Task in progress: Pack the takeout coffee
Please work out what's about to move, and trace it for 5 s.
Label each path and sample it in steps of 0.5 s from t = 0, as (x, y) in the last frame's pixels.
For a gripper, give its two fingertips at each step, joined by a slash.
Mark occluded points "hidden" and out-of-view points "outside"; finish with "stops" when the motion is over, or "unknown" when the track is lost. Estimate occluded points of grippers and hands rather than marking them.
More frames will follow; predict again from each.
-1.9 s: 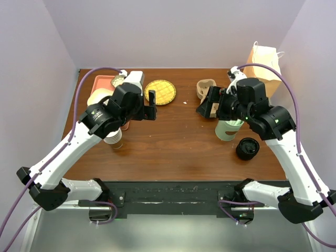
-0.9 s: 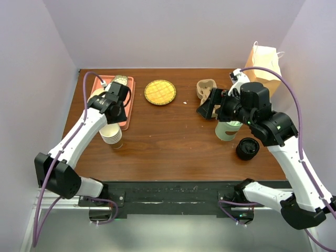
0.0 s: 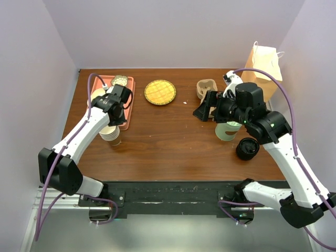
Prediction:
brown paper cup: (109, 130) (106, 128) (105, 134) (104, 134) (103, 134) (102, 132) (103, 126) (113, 121) (130, 126) (148, 132) (159, 135)
robot's left gripper: (116, 124)/(116, 124) (112, 121)/(112, 121) (111, 127)/(113, 127) (111, 128)/(112, 128) (110, 128)/(110, 128) (108, 126)/(108, 126) (106, 121)/(106, 121) (120, 105)/(120, 105) (161, 119)/(161, 119) (166, 134)/(167, 135) (163, 121)/(181, 128)
robot's right gripper: (194, 112)/(211, 112) (192, 113)/(209, 113) (191, 113)/(207, 114) (190, 113)/(207, 114) (190, 113)/(207, 114) (190, 113)/(207, 114) (185, 116)/(200, 117) (185, 111)/(201, 111) (205, 104)/(223, 106) (218, 104)/(237, 109) (224, 124)/(238, 130)

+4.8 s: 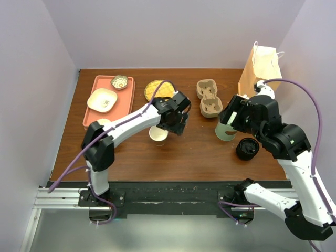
black cup lid: (249, 146) (249, 146) (249, 146) (249, 146) (249, 146) (249, 146) (249, 146) (249, 146) (252, 142) (257, 132) (246, 118)
robot's left gripper: (166, 129)/(178, 134) (152, 116)/(170, 123) (145, 126)/(162, 135) (141, 131)/(158, 139) (140, 130)/(157, 138) (138, 127)/(155, 136) (137, 125)/(154, 135) (136, 126)/(153, 135) (136, 125)/(153, 134) (138, 124)/(156, 133) (155, 107)/(173, 115)
robot's right gripper: (220, 114)/(237, 120) (235, 135)/(245, 141) (258, 140)/(264, 145) (254, 145)/(260, 150) (256, 146)/(261, 152) (256, 146)/(260, 150) (256, 147)/(261, 152) (256, 148)/(260, 152) (258, 149)/(259, 150) (264, 143)/(265, 145) (264, 115)/(265, 116)

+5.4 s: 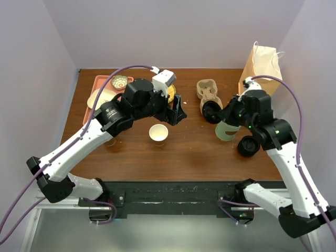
black cup lid: (212, 112) (198, 116) (188, 120) (180, 121) (176, 122) (175, 125) (174, 126) (173, 127) (173, 127) (176, 124) (174, 129)
robot's left gripper: (171, 107)/(186, 115) (176, 113)/(186, 117) (175, 118)/(179, 120) (170, 120)/(171, 120) (169, 125)/(169, 125) (168, 127)/(168, 127) (168, 127)/(168, 127) (167, 129)/(167, 129) (155, 105)/(165, 105) (153, 110)/(160, 121) (158, 121)/(160, 138)
robot's right gripper: (220, 113)/(221, 114) (194, 119)/(196, 119) (195, 118)/(196, 118) (185, 121)/(197, 113) (172, 140)/(178, 125) (167, 143)/(170, 128) (168, 146)/(169, 132) (168, 138)/(168, 135) (159, 142)/(159, 141) (176, 123)/(176, 123) (171, 131)/(171, 131)

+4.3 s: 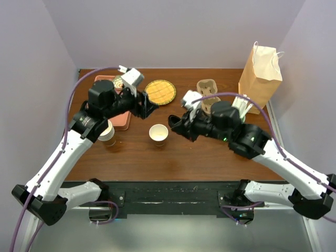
black cup lid: (177, 122) (175, 127) (173, 132) (171, 137) (172, 133) (173, 127) (174, 123) (173, 123) (172, 122) (169, 122) (162, 131)
robot's left gripper: (148, 97)/(158, 105) (154, 121)/(157, 138) (162, 122)/(162, 138) (165, 130)/(165, 138) (165, 132)/(166, 135) (168, 124)/(170, 125) (169, 124)/(171, 123) (169, 123)/(171, 122) (166, 123)/(171, 122) (141, 121)/(157, 120) (130, 134)/(145, 133)
robot's right gripper: (172, 127)/(173, 127) (171, 130)/(171, 130) (170, 132)/(170, 132) (169, 134)/(169, 134) (169, 115)/(174, 112) (175, 115)/(182, 111) (179, 117)/(183, 115) (180, 118)/(182, 117) (181, 118)/(181, 118) (176, 119)/(176, 119) (168, 127)/(168, 127)

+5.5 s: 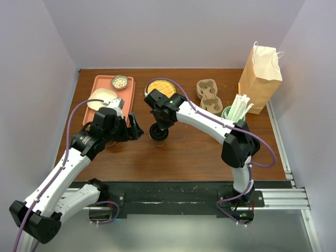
robot's left gripper: (127, 134)/(142, 132) (127, 134)/(142, 133) (130, 135)/(144, 134) (139, 134)/(149, 133) (142, 134)/(151, 134) (143, 134)/(150, 133) (143, 134)/(150, 133) (142, 133)/(150, 132) (142, 132)/(149, 131) (139, 125)/(149, 124) (146, 123)/(154, 123)
robot's right gripper: (165, 128)/(165, 128) (165, 128)/(165, 128) (159, 125)/(167, 122) (164, 128)/(174, 125) (159, 131)/(168, 128) (161, 133)/(168, 130) (160, 133)/(168, 130) (162, 132)/(167, 130) stops

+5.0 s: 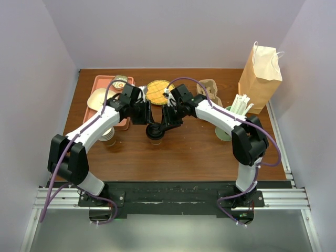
robot's left gripper: (146, 123)/(154, 123) (147, 127)/(153, 126) (148, 127)/(154, 126) (149, 127)/(154, 127) (149, 129)/(153, 128) (149, 130)/(153, 130) (149, 131)/(154, 130) (148, 132)/(154, 131) (146, 135)/(150, 134) (147, 137)/(151, 136) (147, 138)/(150, 138)
robot's right gripper: (161, 130)/(165, 130) (161, 131)/(166, 130) (169, 129)/(172, 129) (167, 130)/(170, 130) (168, 130)/(169, 130) (164, 124)/(173, 124) (160, 130)/(169, 130) (160, 135)/(167, 134) stops

